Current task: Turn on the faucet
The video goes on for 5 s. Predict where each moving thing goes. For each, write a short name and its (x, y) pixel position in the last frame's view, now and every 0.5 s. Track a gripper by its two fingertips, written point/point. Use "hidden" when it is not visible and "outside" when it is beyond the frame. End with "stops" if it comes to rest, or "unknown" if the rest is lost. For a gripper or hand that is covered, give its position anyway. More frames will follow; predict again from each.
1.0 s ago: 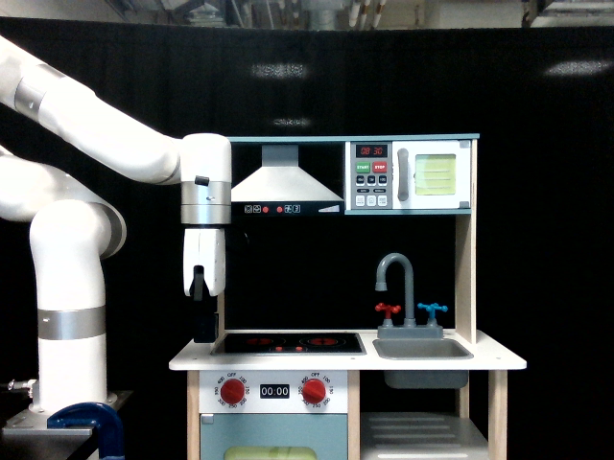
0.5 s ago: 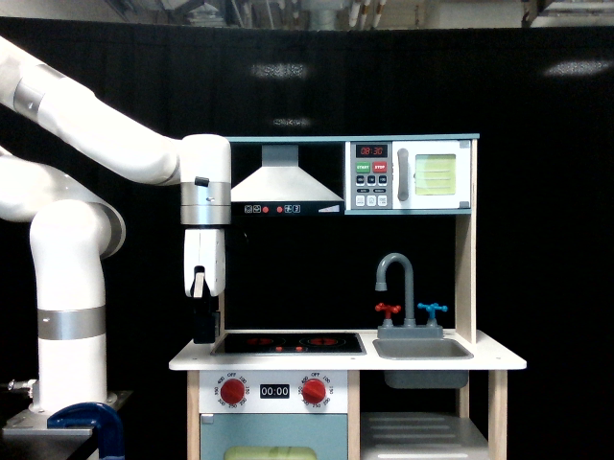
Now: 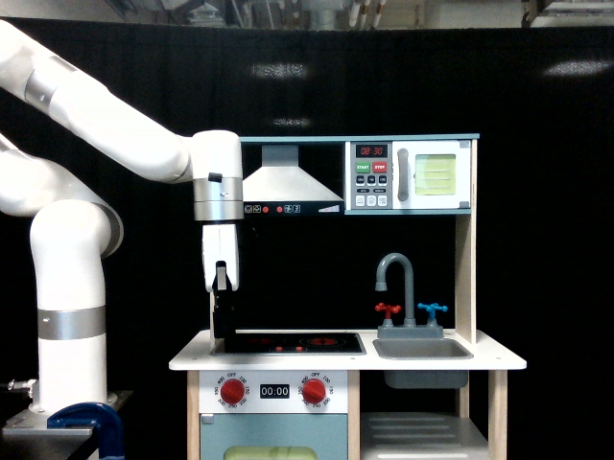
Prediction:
gripper: (225, 323)/(226, 332) (231, 320)/(256, 330) (272, 300)/(313, 308) (285, 289)/(332, 296) (282, 289)/(331, 295) (283, 289)/(332, 293) (284, 286)/(333, 288) (283, 284)/(331, 285) (283, 262)/(331, 264) (292, 258)/(339, 259) (307, 264)/(352, 265)

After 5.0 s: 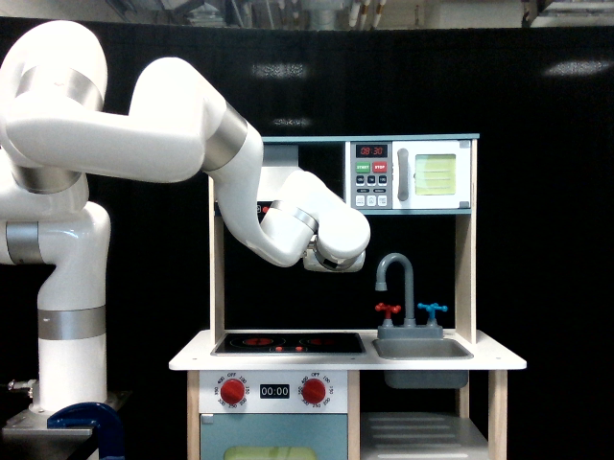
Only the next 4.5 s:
gray curved faucet spout: (396, 286) (396, 286) (396, 286) (398, 286) (403, 286) (407, 286) stops
gripper: (307, 264)/(352, 265) (319, 270)/(362, 272) (330, 272)/(372, 274) (337, 275)/(380, 277) (346, 278)/(390, 280) (359, 281)/(404, 283) (366, 282)/(412, 284) (362, 281)/(407, 283) (340, 279)/(388, 281) (307, 285)/(357, 287)

